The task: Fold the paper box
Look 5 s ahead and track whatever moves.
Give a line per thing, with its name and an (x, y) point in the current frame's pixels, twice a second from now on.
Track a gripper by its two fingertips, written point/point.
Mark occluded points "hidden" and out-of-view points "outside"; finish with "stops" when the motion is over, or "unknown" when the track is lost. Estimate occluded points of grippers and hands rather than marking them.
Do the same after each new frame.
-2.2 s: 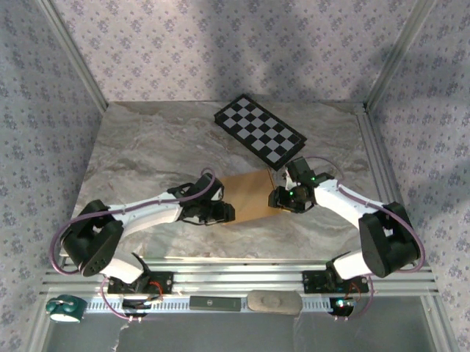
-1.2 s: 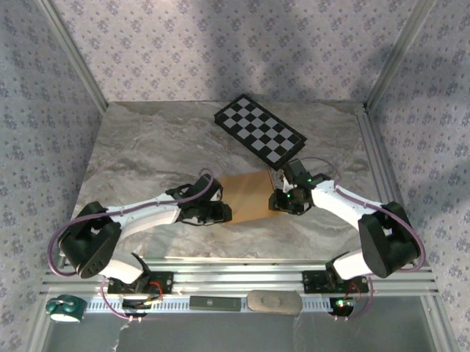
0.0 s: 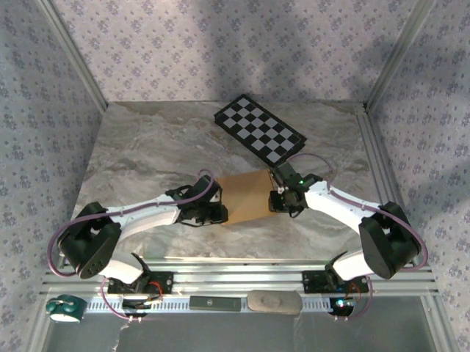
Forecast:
robot's left gripper: (221, 219)/(226, 219) (220, 221)/(228, 220) (223, 218)/(231, 217) (223, 219)/(230, 218) (224, 218)/(229, 218) (223, 217)/(228, 217) (223, 217)/(227, 216) (223, 216)/(226, 216) (223, 216)/(226, 216) (224, 210)/(226, 210) (223, 209)/(227, 209)

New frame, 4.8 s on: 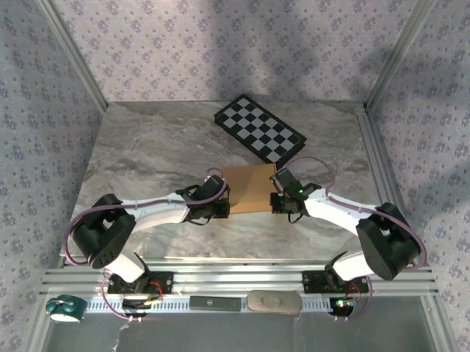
robot's left gripper: (224, 210)/(226, 210) (222, 211)/(226, 211) (222, 210)/(225, 211) (222, 210)/(223, 210) (212, 195)/(222, 195) (223, 178)/(232, 178) stops

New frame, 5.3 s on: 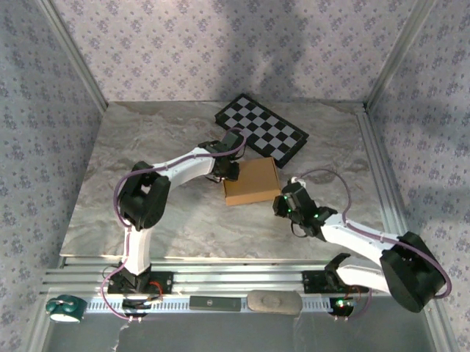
brown cardboard box: (251, 181) (251, 181) (251, 181) (251, 181) (250, 181) (249, 178) (248, 179) (249, 184) (250, 189) stops
robot's left gripper: (226, 176)/(233, 177) (226, 176)/(233, 177) (226, 176)/(233, 177) (224, 178)/(231, 178) (224, 179)/(232, 179) (223, 179)/(231, 179) (213, 161)/(220, 160) (220, 169)/(226, 168) (222, 180)/(228, 180) (223, 182)/(230, 181) (224, 185)/(230, 184)
robot's right gripper: (276, 202)/(280, 203) (246, 205)/(248, 205) (242, 202)/(244, 202) (249, 201)/(251, 202) (277, 193)/(278, 193) (274, 188)/(275, 188) (282, 190)/(282, 190) (282, 189)/(282, 189) (279, 187)/(279, 187) (278, 202)/(278, 202) (262, 217)/(263, 217)

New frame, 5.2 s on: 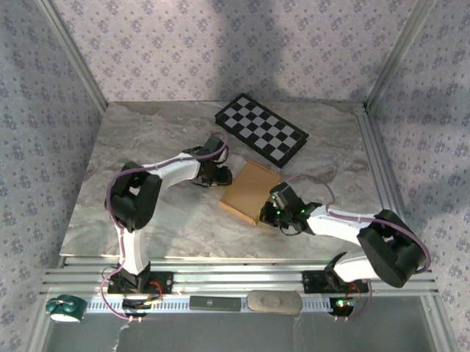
brown cardboard box: (251, 193) (253, 195) (252, 196) (251, 195) (250, 192) (250, 185) (247, 183) (247, 186) stops
robot's left gripper: (222, 184)/(229, 183) (223, 189)/(229, 189) (223, 188)/(229, 187) (224, 187)/(229, 186) (218, 189)/(225, 188) (215, 192)/(222, 191) (217, 190)/(223, 189) (216, 190)/(223, 189) (214, 188)/(220, 187) (216, 188)/(222, 188) (215, 184)/(221, 183)
robot's right gripper: (261, 217)/(261, 217) (264, 223)/(265, 223) (260, 222)/(260, 222) (256, 223)/(256, 224) (262, 216)/(263, 216) (293, 186)/(294, 187) (270, 188)/(271, 189) (271, 194)/(271, 194) (277, 181)/(278, 181) (268, 184)/(268, 184) (272, 176)/(273, 177)

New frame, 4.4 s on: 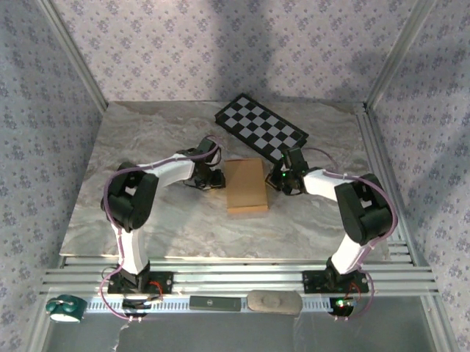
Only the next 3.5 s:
brown cardboard box: (246, 186) (247, 188) (247, 187) (247, 189) (247, 192) stops
robot's left gripper: (216, 188)/(222, 187) (213, 186)/(219, 185) (218, 185)/(224, 184) (214, 186)/(223, 184) (180, 172)/(203, 166) (137, 187)/(163, 178) (135, 177)/(163, 176) (130, 175)/(155, 172)
robot's right gripper: (266, 182)/(266, 182) (276, 177)/(276, 178) (264, 170)/(264, 170) (270, 175)/(270, 177) (318, 163)/(334, 181) (337, 179)/(363, 195) (324, 185)/(350, 190) (316, 171)/(341, 173)

